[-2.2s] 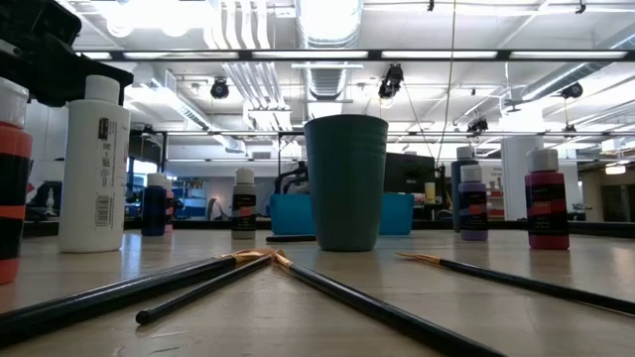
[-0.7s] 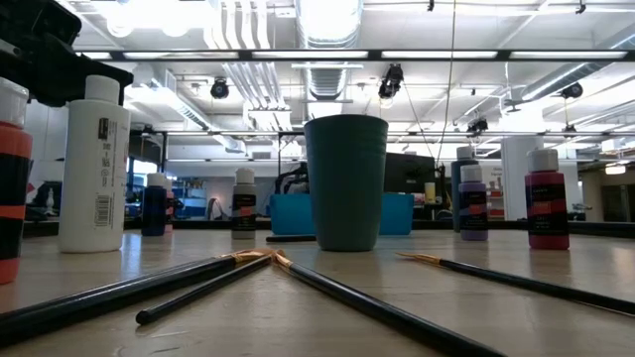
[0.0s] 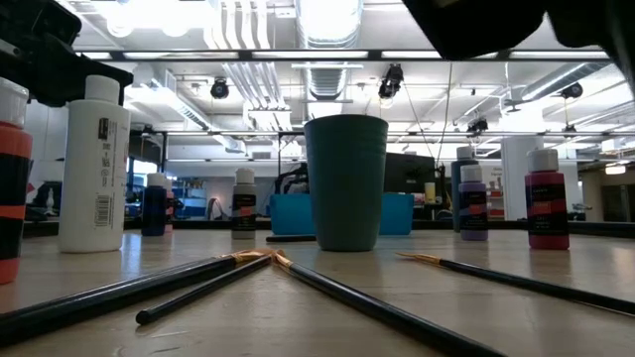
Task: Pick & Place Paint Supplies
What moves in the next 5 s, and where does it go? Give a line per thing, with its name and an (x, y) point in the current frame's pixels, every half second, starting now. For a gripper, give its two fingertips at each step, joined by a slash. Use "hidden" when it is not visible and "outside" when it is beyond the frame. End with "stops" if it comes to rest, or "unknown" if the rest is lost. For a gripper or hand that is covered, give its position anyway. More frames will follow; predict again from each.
robot's right gripper: outside outside outside outside outside outside/(632, 330) outside/(362, 20) outside (382, 120)/(347, 138) (366, 25)/(310, 88) (404, 184)/(310, 210)

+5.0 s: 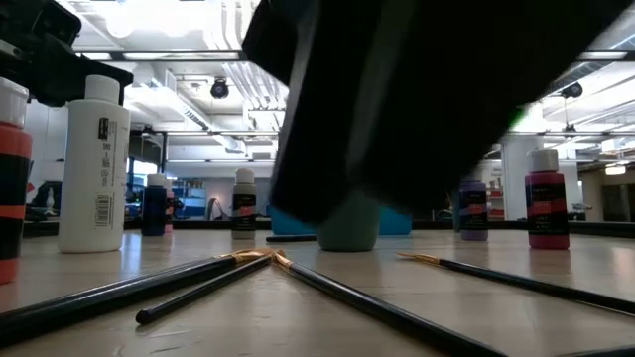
black paintbrush with orange bristles: (590, 354) (590, 354) (590, 354) (590, 354) (590, 354) (590, 354) (590, 353) (590, 352) (552, 337) (515, 253) hidden
slim black paintbrush: (207, 287) (207, 287) (207, 287) (207, 287) (207, 287) (207, 287) (207, 287) (207, 287) (215, 284) (221, 282) (222, 282)
thick black paintbrush: (385, 312) (385, 312) (385, 312) (385, 312) (385, 312) (385, 312) (385, 312) (385, 312) (376, 305) (367, 300) (365, 298)
robot's right gripper: (399, 168)/(309, 200) (386, 315)/(308, 295) outside/(305, 345) outside outside outside outside outside outside (351, 253)/(351, 253) (316, 115)/(316, 115)

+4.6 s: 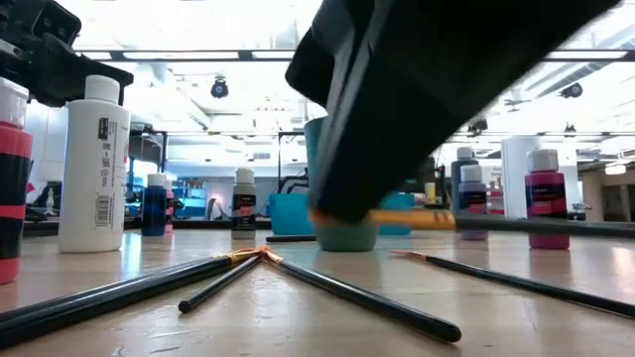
black paintbrush with orange bristles: (506, 224) hidden hidden hidden (354, 25) (350, 58) (344, 99) (343, 124) (345, 147) (345, 163) (345, 167)
robot's right gripper: (337, 205)/(337, 205) (301, 66)/(301, 66) outside outside outside outside (311, 40)/(311, 40) (317, 54)/(317, 54) (315, 73)/(315, 73) (314, 97)/(314, 97) (315, 102)/(315, 102)

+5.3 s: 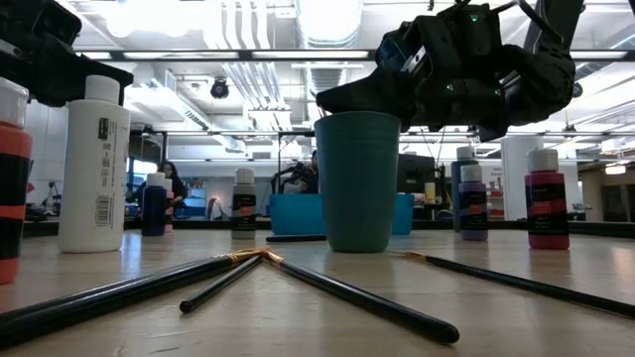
robot's right gripper: (315, 101)/(315, 102) (320, 80)/(315, 93) outside (391, 6)/(389, 12) (424, 103)/(419, 105) (397, 150)/(394, 150) (368, 167)/(361, 167) (356, 152)/(345, 153) (365, 163)/(356, 162) (367, 166)/(360, 164) (361, 128)/(357, 128)

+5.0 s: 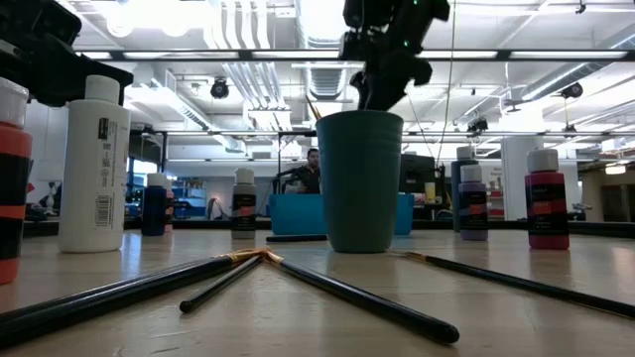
robot's right gripper: (361, 128)/(357, 128) (382, 86)/(379, 89) (406, 70)/(405, 76) (458, 101)/(460, 107) (465, 120)/(477, 125) (458, 135)/(471, 139) (458, 153)/(472, 155) (457, 159)/(469, 160) (463, 158)/(473, 159) stops

